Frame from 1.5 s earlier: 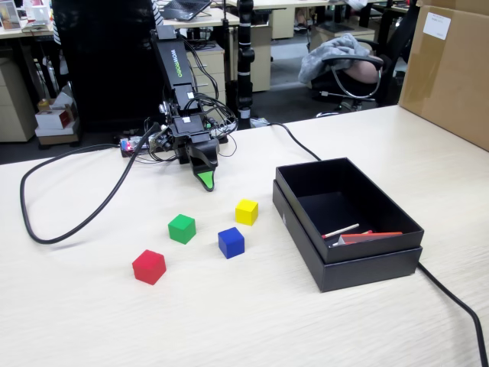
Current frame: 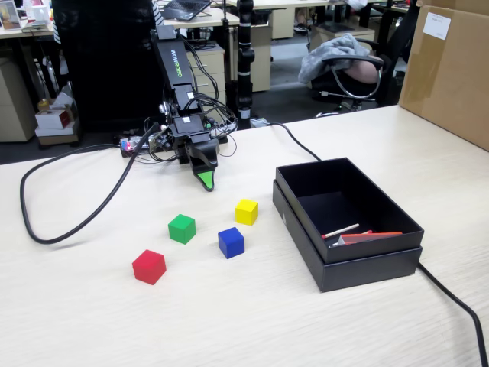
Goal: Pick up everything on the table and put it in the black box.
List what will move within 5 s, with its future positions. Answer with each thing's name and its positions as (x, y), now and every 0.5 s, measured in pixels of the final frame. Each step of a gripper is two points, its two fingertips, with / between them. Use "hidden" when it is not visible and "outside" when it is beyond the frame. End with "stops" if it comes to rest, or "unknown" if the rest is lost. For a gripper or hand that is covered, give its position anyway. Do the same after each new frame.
green cube: (182, 229) (182, 229) (182, 229) (182, 229) (182, 229) (184, 223) (248, 179) (297, 168) (309, 195) (314, 206) (314, 206)
black robot gripper: (210, 190)/(212, 170) (202, 189)/(204, 180) (194, 188)/(197, 190) (182, 210)/(183, 224) (182, 224)/(183, 246) (183, 221)/(183, 237) (243, 184)/(253, 191) (284, 163)/(301, 164) (287, 170)/(305, 166) (230, 180)/(232, 180) (178, 207)/(162, 218)

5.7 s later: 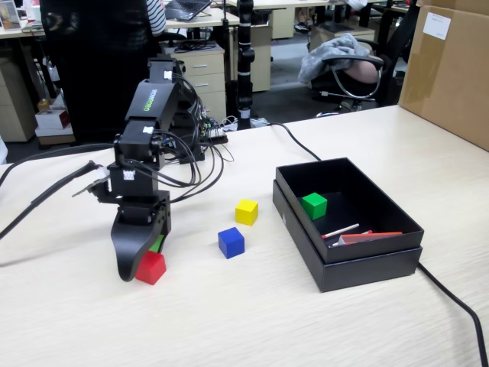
red cube: (149, 267) (160, 255) (264, 185) (315, 180) (316, 190) (316, 190) (316, 190) (316, 190) (316, 190) hidden hidden
blue cube: (231, 242) (231, 242) (231, 242) (231, 242) (231, 242) (231, 242) (231, 242) (231, 242) (240, 235) (284, 209) (311, 200)
black robot gripper: (154, 258)/(126, 280) (158, 252)/(151, 269) (256, 187)/(267, 194) (304, 182)/(329, 182) (299, 168)/(330, 162) (246, 177)/(266, 177) (228, 218)/(243, 232) (228, 232)/(237, 249) (238, 233)/(244, 248) (279, 207)/(293, 218) (304, 194)/(326, 200)

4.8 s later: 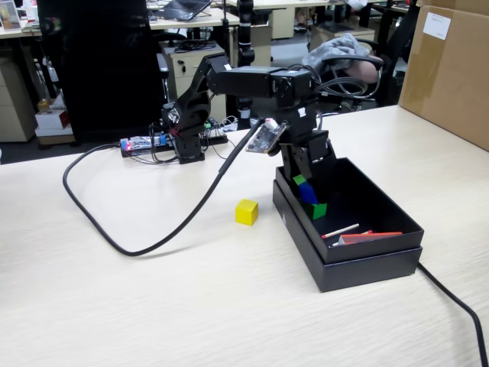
red cube: hidden (319, 189) (319, 189) (319, 189) (319, 189) (319, 189) (319, 189) (325, 191) (341, 205) (349, 213) (349, 213)
blue cube: (311, 193) (311, 210) (315, 225) stops
yellow cube: (247, 212) (247, 212) (247, 212) (247, 212) (247, 212) (245, 212) (266, 181) (302, 169) (318, 184) (319, 191) (319, 191)
black robot gripper: (304, 192)/(323, 200) (303, 198)/(330, 200) (280, 181)/(305, 184) (237, 186)/(254, 201) (241, 208)/(256, 224) (240, 211)/(251, 225) (258, 182)/(273, 190) (291, 169)/(314, 170) (300, 168)/(331, 164) (251, 175)/(272, 177) (209, 184)/(215, 188)

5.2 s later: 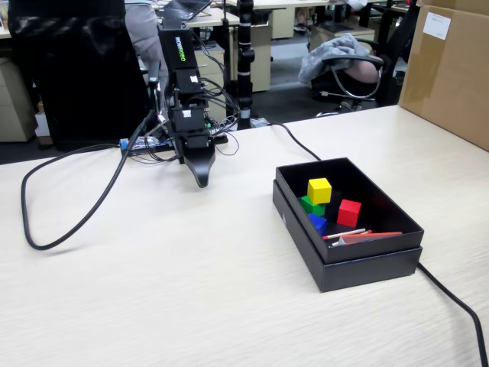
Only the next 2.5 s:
black robot gripper: (201, 185)/(203, 187) (200, 188)/(204, 179) (200, 191)/(205, 171) stops

